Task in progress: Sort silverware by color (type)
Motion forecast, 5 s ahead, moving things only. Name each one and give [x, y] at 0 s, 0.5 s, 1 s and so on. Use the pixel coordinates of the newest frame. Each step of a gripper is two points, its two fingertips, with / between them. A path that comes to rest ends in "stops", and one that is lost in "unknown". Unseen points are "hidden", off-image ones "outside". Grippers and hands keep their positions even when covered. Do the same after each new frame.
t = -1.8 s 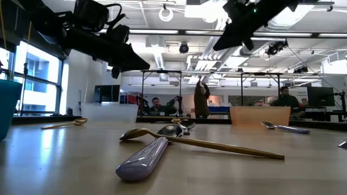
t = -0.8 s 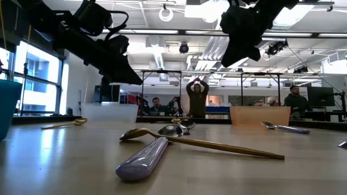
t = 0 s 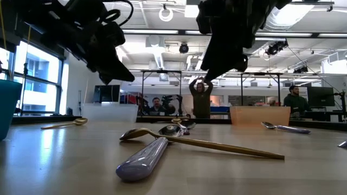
long gold spoon: [198, 143] [198, 143] [198, 143] [200, 140] [200, 139] [198, 140] [188, 77] [152, 22] hidden hidden hidden
purple-handled silver spoon: [152, 152] [152, 152] [152, 152] [146, 147] [143, 145] [143, 145] [169, 142] [175, 141] stops
robot's left gripper: [133, 80]/[133, 80] [121, 71]/[121, 71] [114, 72]/[114, 72] [112, 71]/[112, 71] [112, 71]/[112, 71] [113, 70]/[113, 70] [120, 40]/[120, 40] [117, 4]/[117, 4] outside outside outside
robot's right gripper: [204, 70]/[207, 80] [205, 85]/[209, 98] [186, 122]/[193, 129] [156, 120]/[167, 121] [193, 146]/[203, 144] [211, 155]/[211, 155] [198, 85]/[199, 86] [153, 23]/[153, 23] outside stops

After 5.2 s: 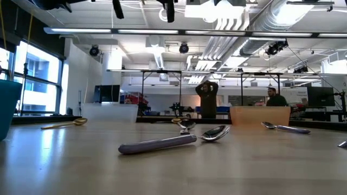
long gold spoon: hidden [126, 6] [114, 46] [116, 91] [117, 102] [117, 102] hidden hidden hidden hidden hidden
robot's left gripper: outside outside [125, 45]/[125, 45] [122, 93]/[122, 93] [125, 104]/[125, 104] [124, 107]/[124, 107] [124, 108]/[124, 108] [118, 106]/[119, 107] [138, 58]/[138, 58] [133, 49]/[133, 49] [133, 50]/[133, 50]
robot's right gripper: outside outside/[142, 1] outside outside outside outside outside outside [193, 55]/[196, 59] [190, 98]/[193, 100] [180, 111]/[183, 112]

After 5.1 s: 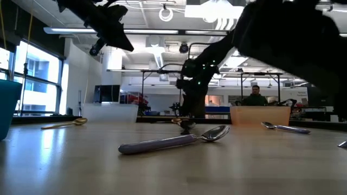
black spoon: [169, 122] [179, 122] [191, 120] [202, 104] [231, 82] [252, 96] hidden hidden hidden hidden hidden
robot's left gripper: [133, 50]/[133, 50] [133, 49]/[133, 49] [133, 49]/[133, 49] [134, 49]/[134, 49] [135, 47]/[135, 47] [135, 47]/[135, 47] [135, 47]/[135, 47] [135, 47]/[135, 47] [135, 46]/[135, 46] [141, 53]/[141, 53] [147, 44]/[147, 44]
robot's right gripper: [181, 115]/[183, 116] [186, 123]/[187, 123] [190, 121]/[190, 121] [198, 105]/[198, 105] [234, 82]/[234, 82] [251, 100]/[251, 100] [257, 99]/[257, 99] [260, 105]/[260, 105] [260, 110]/[260, 110] [252, 91]/[253, 91] [258, 54]/[258, 54]

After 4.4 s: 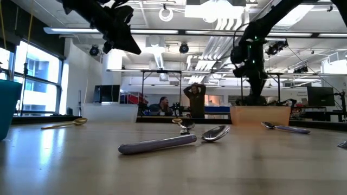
purple-handled silver spoon: [344, 145] [344, 145] [344, 145] [344, 145] [344, 145] [345, 145] [317, 99] [282, 40] [236, 8] [213, 3] [209, 4]
robot's left gripper: [140, 53]/[140, 53] [147, 44]/[147, 44] [147, 45]/[147, 45] [146, 46]/[146, 46] [147, 45]/[147, 45] [147, 45]/[147, 45] [147, 45]/[147, 45] [151, 36]/[151, 35] [165, 11]/[165, 7] outside outside
robot's right gripper: [256, 98]/[257, 98] [248, 60]/[248, 60] [337, 43]/[336, 46] outside outside outside outside [323, 34]/[322, 36] [226, 2]/[226, 4] outside/[204, 2] outside

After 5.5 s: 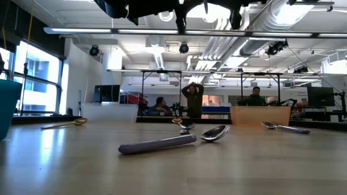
purple-handled silver spoon: [205, 4] [205, 2] hidden hidden hidden [16, 4] [10, 14] [2, 27] hidden hidden hidden
robot's left gripper: outside outside outside outside outside outside outside outside outside [73, 14]/[73, 14] [132, 38]/[132, 38]
robot's right gripper: outside outside outside [209, 15]/[210, 25] [213, 39]/[214, 39] [215, 43]/[215, 43] [215, 45]/[215, 45] [215, 45]/[215, 45] [215, 45]/[215, 45] [222, 56]/[222, 56] [249, 65]/[252, 69]

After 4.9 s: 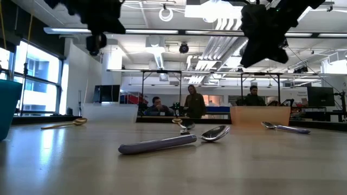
black spoon: hidden hidden hidden hidden hidden [323, 86] [281, 88] [254, 99] hidden hidden hidden
robot's left gripper: [124, 33]/[124, 33] [150, 61]/[150, 61] [150, 66]/[150, 66] [148, 67]/[148, 67] [147, 68]/[147, 68] [148, 68]/[148, 68] [148, 69]/[148, 69] [148, 72]/[148, 72] [147, 73]/[147, 73] [147, 74]/[147, 74] [143, 62]/[143, 62]
robot's right gripper: [242, 65]/[244, 67] [294, 79]/[304, 86] outside outside outside outside [276, 88]/[276, 88] [244, 98]/[244, 98] [254, 112]/[254, 112] [255, 114]/[255, 113] [225, 80]/[226, 80]

